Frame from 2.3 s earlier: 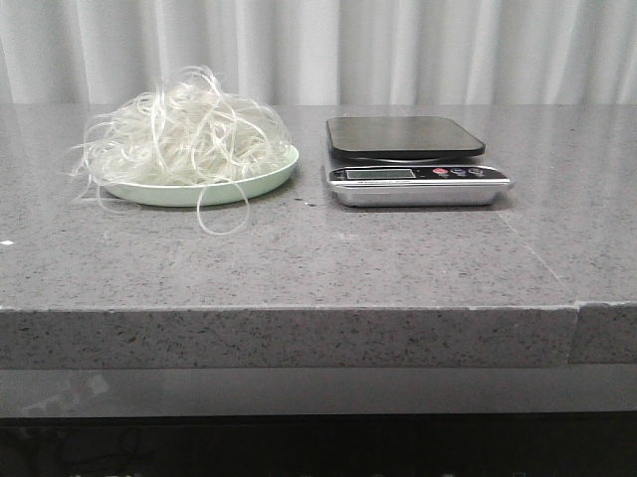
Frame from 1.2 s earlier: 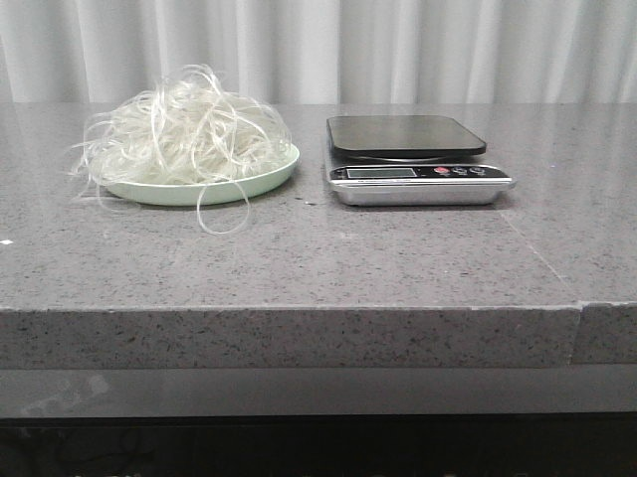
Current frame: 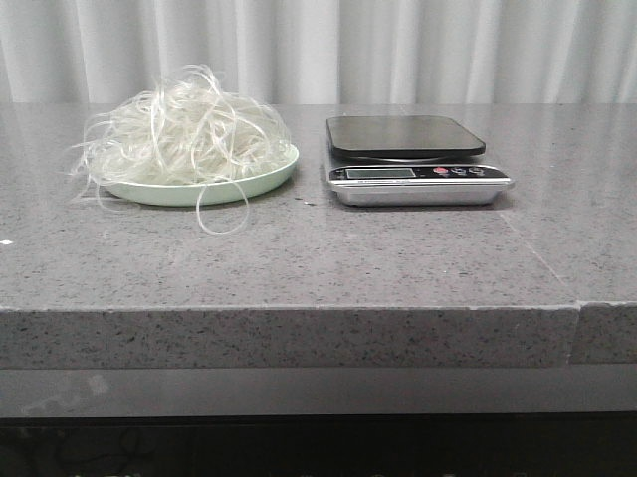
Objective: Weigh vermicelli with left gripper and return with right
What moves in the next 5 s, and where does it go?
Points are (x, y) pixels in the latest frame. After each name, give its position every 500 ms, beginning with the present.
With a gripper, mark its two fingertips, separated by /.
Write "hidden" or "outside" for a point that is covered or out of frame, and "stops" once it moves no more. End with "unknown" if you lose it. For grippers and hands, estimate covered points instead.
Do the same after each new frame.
white vermicelli bundle: (187, 139) (187, 139) (187, 139) (188, 140) (189, 140) (189, 140) (182, 129) (235, 72) (302, 39) (343, 69) (364, 90)
left gripper: outside outside outside outside outside (201, 144)/(172, 134) (181, 115)/(170, 110) outside outside outside (390, 42)/(354, 32)

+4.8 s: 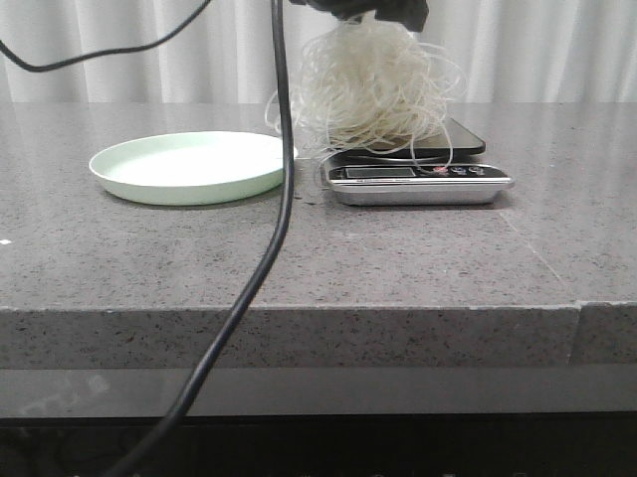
white vermicelli bundle: (368, 87) (358, 94) (358, 94) (358, 94) (358, 94) (358, 95) (358, 99) (356, 105) (348, 87) (298, 57) (186, 55)
right gripper: outside outside outside outside outside (405, 27)/(487, 22) (325, 60)/(391, 49) (336, 81)/(383, 66) (348, 80)/(378, 69) outside outside

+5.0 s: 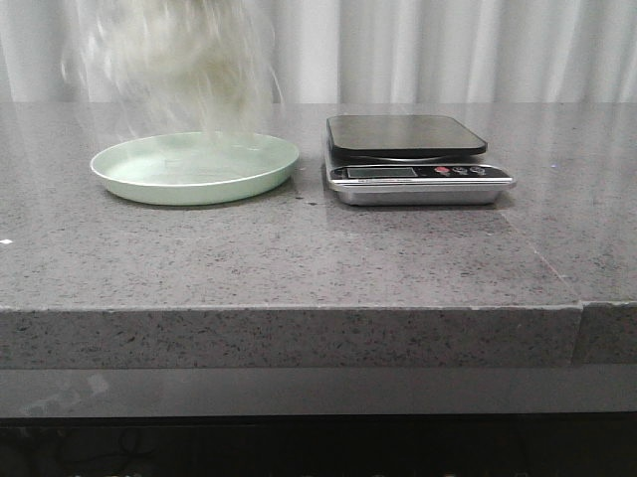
white vermicelli bundle: (181, 55) (197, 129) stops

